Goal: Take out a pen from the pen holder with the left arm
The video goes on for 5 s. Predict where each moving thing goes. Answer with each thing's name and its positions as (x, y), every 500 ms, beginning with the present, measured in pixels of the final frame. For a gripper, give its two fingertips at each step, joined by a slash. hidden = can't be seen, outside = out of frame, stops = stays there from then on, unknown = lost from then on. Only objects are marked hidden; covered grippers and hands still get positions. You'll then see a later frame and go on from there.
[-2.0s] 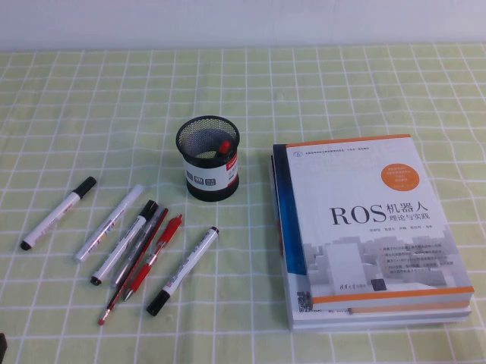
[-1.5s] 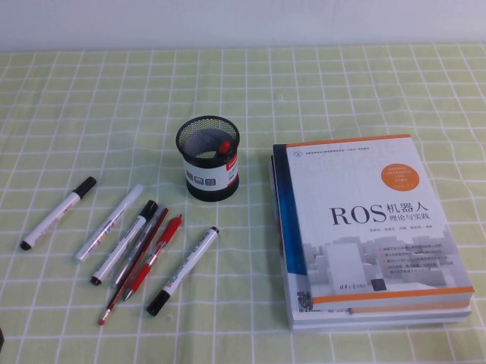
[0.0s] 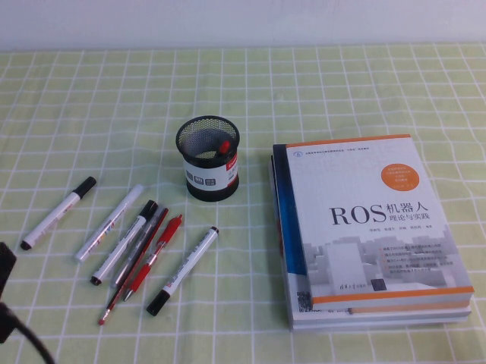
robot's left gripper: outside (54, 180)/(54, 180) (167, 172)/(171, 175) (187, 139)/(219, 161) (210, 133)/(240, 154) (213, 121)/(243, 140) (223, 126)/(242, 139) (227, 129)/(235, 134) (234, 132)/(235, 134) (231, 103)/(232, 104) (199, 36)/(200, 37)

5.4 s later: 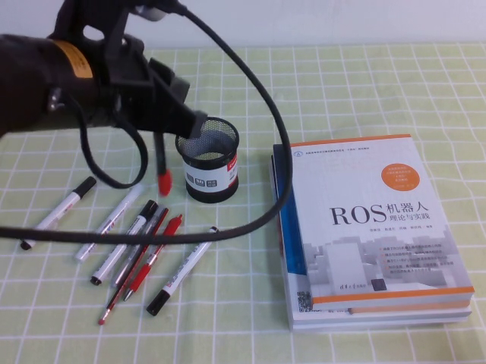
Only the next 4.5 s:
black marker with red cap: (160, 152) (67, 212) (93, 237) (103, 229) (110, 232) stops
robot's left gripper: (176, 90)/(177, 91) (99, 160)/(100, 160) (128, 195)/(128, 195) (146, 187)/(147, 187) (143, 178)/(157, 187) (122, 141)/(122, 141) (36, 196)/(36, 196) (27, 229)/(28, 230) outside outside

